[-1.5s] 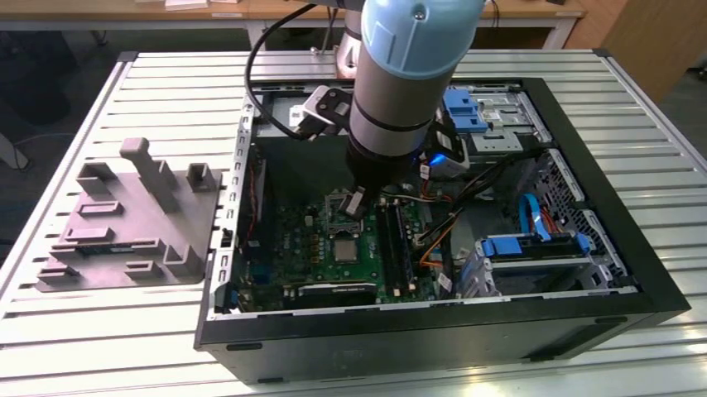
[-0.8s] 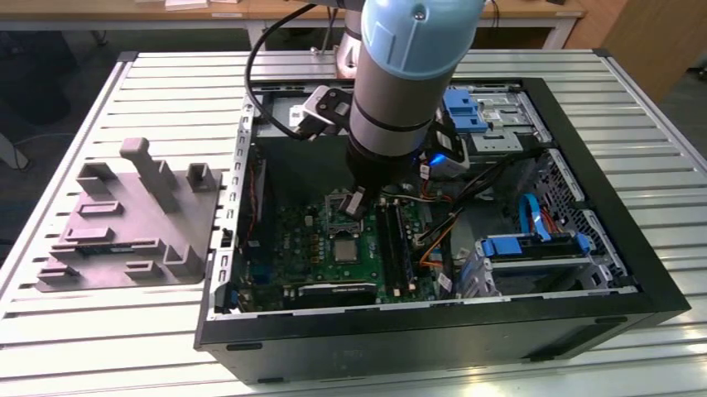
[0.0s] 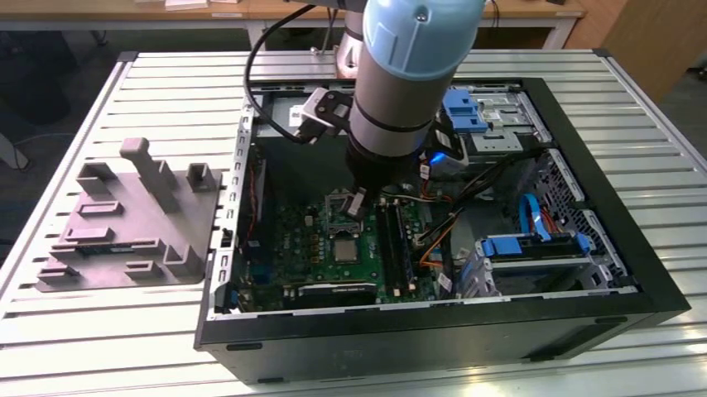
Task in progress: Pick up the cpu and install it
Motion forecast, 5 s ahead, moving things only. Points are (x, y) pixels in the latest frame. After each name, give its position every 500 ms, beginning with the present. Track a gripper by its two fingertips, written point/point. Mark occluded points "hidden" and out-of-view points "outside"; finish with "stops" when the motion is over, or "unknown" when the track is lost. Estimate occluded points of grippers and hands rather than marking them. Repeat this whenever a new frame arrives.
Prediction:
gripper: (367, 209)/(366, 210) (368, 205)/(368, 206) (370, 203)/(370, 203) (370, 203)/(370, 203) (370, 203)/(370, 203) (370, 201)/(369, 201) (371, 201)/(371, 201) (372, 200)/(372, 201) stops

